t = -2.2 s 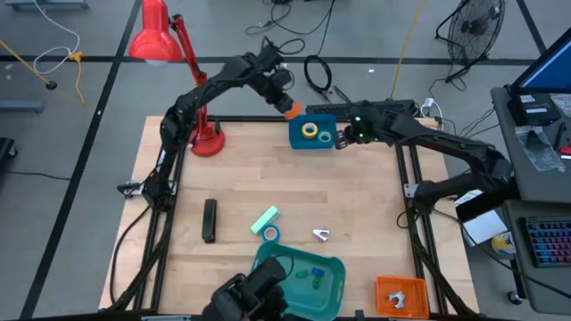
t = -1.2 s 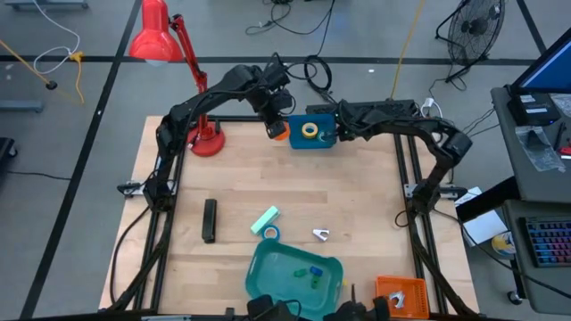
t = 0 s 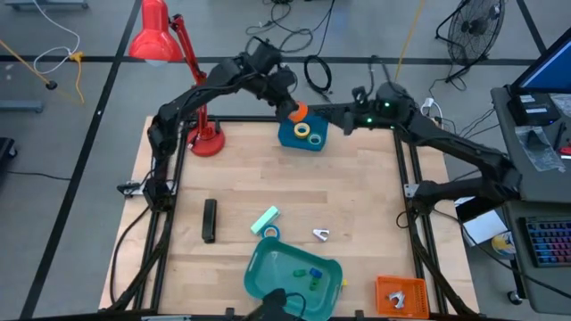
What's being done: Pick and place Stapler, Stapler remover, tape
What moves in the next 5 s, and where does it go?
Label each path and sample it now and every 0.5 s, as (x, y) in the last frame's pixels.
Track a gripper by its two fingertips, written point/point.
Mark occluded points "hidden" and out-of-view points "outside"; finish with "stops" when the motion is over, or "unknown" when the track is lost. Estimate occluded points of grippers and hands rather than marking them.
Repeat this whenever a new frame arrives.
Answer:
orange tape roll: (298, 111) (310, 103) (310, 103) (310, 102) (304, 101) (308, 103) (314, 106) (317, 107) (320, 108) (313, 121) (297, 127)
robot's left gripper: (297, 107)/(298, 108) (314, 102)/(314, 103) (317, 99)/(317, 100) (314, 99)/(314, 100) (306, 97)/(306, 98) (311, 99)/(311, 101) (318, 102)/(318, 104) (319, 106)/(319, 108) (272, 103)/(276, 109) (261, 106)/(263, 110) (256, 113)/(256, 113)
robot's right gripper: (321, 116)/(321, 116) (325, 105)/(320, 103) (321, 109)/(316, 107) (319, 110)/(315, 107) (319, 110)/(315, 107) (319, 108)/(316, 105) (319, 108)/(316, 105) (317, 105)/(316, 104) (318, 111)/(318, 110) (308, 120)/(309, 120) (290, 126)/(291, 126)

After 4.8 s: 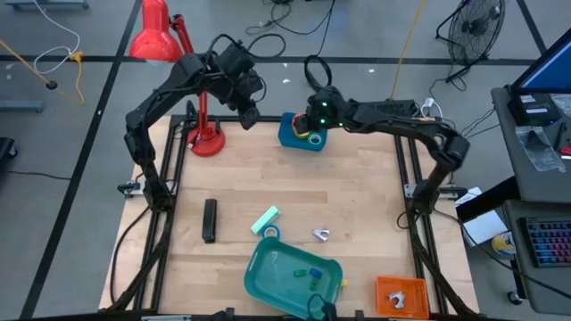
orange tape roll: (300, 125) (294, 129) (295, 127) (292, 134) (291, 136) (291, 137) (290, 139) stops
large teal tray: (294, 279) (294, 279) (294, 279) (300, 279) (303, 278) (305, 277) (311, 276) (318, 276) stops
blue toy brick: (316, 273) (316, 273) (316, 273) (322, 281) (325, 282) (327, 283) (331, 286) (335, 290) stops
green toy brick: (300, 273) (300, 273) (300, 273) (305, 276) (308, 276) (310, 276) (316, 277) (322, 278) stops
green toy brick: (314, 284) (314, 284) (314, 284) (319, 292) (320, 292) (321, 292) (324, 295) stops
robot's left gripper: (257, 112)/(258, 113) (257, 114)/(258, 115) (257, 120)/(257, 120) (257, 121)/(257, 121) (257, 120)/(257, 121) (257, 121)/(257, 121) (257, 121)/(257, 121) (257, 121)/(257, 121) (259, 118)/(259, 118) (260, 122)/(260, 122) (265, 133)/(265, 134)
robot's right gripper: (295, 123)/(296, 123) (288, 132)/(289, 131) (289, 128)/(290, 128) (287, 137)/(288, 136) (286, 138)/(287, 137) (286, 140)/(288, 139) (284, 140)/(288, 138) (283, 140)/(288, 138) (286, 130)/(290, 129) (320, 142)/(320, 142) (338, 172)/(338, 172)

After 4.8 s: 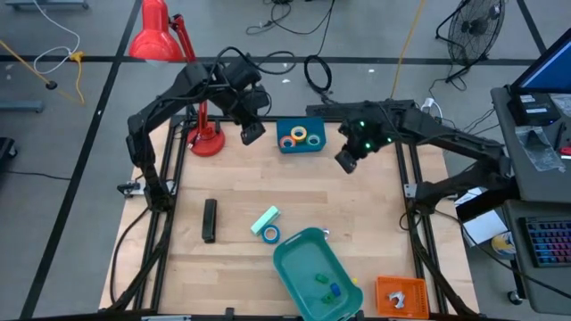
large teal tray: (318, 276) (318, 276) (318, 276) (312, 281) (308, 283) (307, 278) (306, 272) stops
blue toy brick: (335, 290) (335, 290) (335, 290) (332, 290) (329, 289) (329, 280) (329, 272) stops
green toy brick: (322, 278) (322, 278) (322, 278) (317, 282) (314, 283) (314, 275) (313, 267) stops
green toy brick: (327, 298) (327, 298) (327, 298) (326, 300) (325, 300) (326, 291) (326, 283) stops
robot's left gripper: (264, 131)/(264, 132) (257, 127)/(257, 128) (256, 134)/(256, 135) (257, 138)/(258, 139) (257, 139)/(257, 140) (253, 135)/(253, 136) (252, 134)/(252, 135) (252, 132)/(252, 133) (252, 164)/(252, 164) (289, 189)/(289, 190) (303, 224)/(303, 224)
robot's right gripper: (334, 158)/(334, 158) (340, 211)/(340, 211) (320, 230)/(320, 230) (304, 237)/(304, 237) (312, 255)/(312, 255) (301, 255)/(301, 255) (294, 237)/(294, 237) (284, 234)/(284, 234) (310, 230)/(310, 230) (333, 221)/(333, 221) (358, 232)/(358, 232)

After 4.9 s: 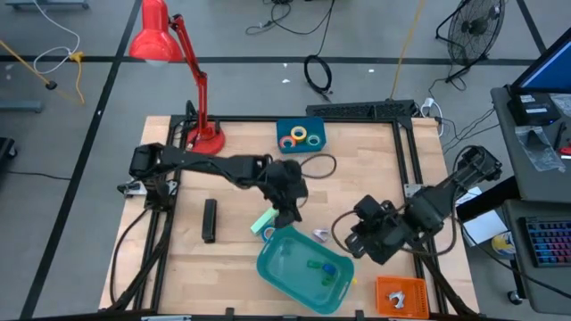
large teal tray: (305, 269) (305, 269) (304, 269) (298, 268) (277, 271) stops
blue toy brick: (328, 268) (328, 268) (328, 268) (322, 266) (302, 262) stops
green toy brick: (313, 264) (313, 264) (312, 264) (307, 262) (286, 262) stops
green toy brick: (327, 279) (327, 279) (326, 279) (321, 276) (303, 272) stops
blue tape roll: (270, 234) (270, 234) hidden hidden (255, 232) stops
robot's left gripper: (300, 220)/(300, 220) (306, 218)/(306, 218) (282, 247)/(283, 247) (258, 264)/(258, 264) (244, 272)/(244, 272) (267, 204)/(268, 205) (293, 186)/(293, 186) (286, 197)/(286, 198) (286, 199)/(286, 200) (276, 202)/(277, 202) (272, 201)/(273, 202)
robot's right gripper: (352, 230)/(352, 230) (365, 242)/(365, 242) (362, 243)/(362, 243) (366, 230)/(366, 230) (369, 218)/(369, 218) (363, 245)/(363, 245) (341, 241)/(341, 241) (355, 269)/(355, 269) (338, 233)/(338, 231) (329, 228)/(331, 219) (323, 230)/(325, 221)

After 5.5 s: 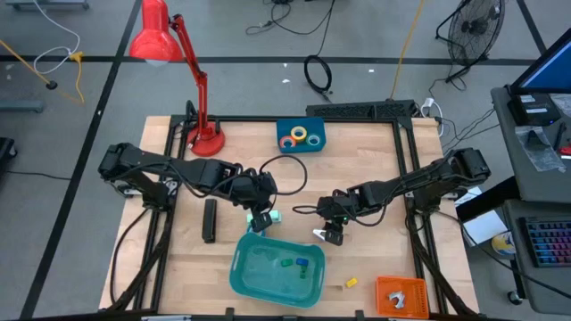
white staple remover: (321, 235) (321, 235) (321, 235) (321, 236) (330, 242) (366, 269) (395, 288) hidden hidden (407, 290) (407, 290)
robot's left gripper: (272, 205)/(272, 205) (270, 204)/(270, 205) (270, 203)/(270, 204) (267, 203)/(267, 204) (267, 203)/(267, 204) (268, 203)/(268, 204) (270, 198)/(270, 198) (277, 196)/(277, 197) (277, 196)/(278, 197) stops
robot's right gripper: (323, 229)/(325, 221) (326, 232)/(328, 224) (323, 233)/(326, 225) (322, 233)/(323, 231) (329, 230)/(329, 230) (379, 270)/(379, 270) (414, 291)/(414, 291) (416, 293)/(416, 293) (417, 291)/(418, 290) (406, 288)/(410, 282) (372, 266)/(374, 260)

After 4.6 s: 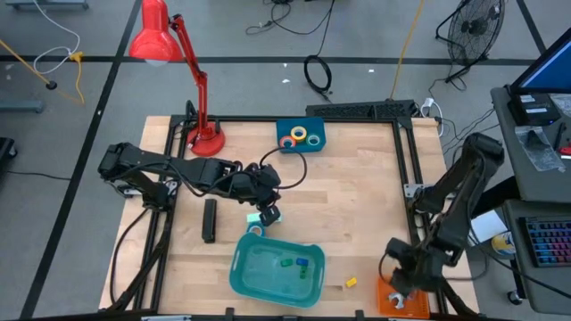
yellow toy brick: (351, 282) (351, 282) (351, 282) (351, 282) (351, 282) (350, 283) (350, 282) (350, 270) (338, 241) (291, 250) (286, 266)
robot's left gripper: (280, 196)/(280, 196) (282, 196)/(282, 197) (280, 205)/(281, 206) (279, 211)/(279, 212) (279, 212)/(279, 213) (279, 211)/(280, 212) (279, 212)/(279, 213) (279, 210)/(280, 211) (270, 196)/(270, 196) (252, 177)/(252, 177) (243, 165)/(243, 165)
robot's right gripper: (397, 284)/(401, 278) (369, 269)/(370, 262) (360, 282)/(358, 274) (358, 285)/(353, 272) (361, 286)/(356, 272) (358, 294)/(353, 281) (356, 290)/(354, 281) (356, 278)/(355, 275) (341, 245)/(341, 241) (294, 255)/(295, 251) (290, 270)/(290, 267)

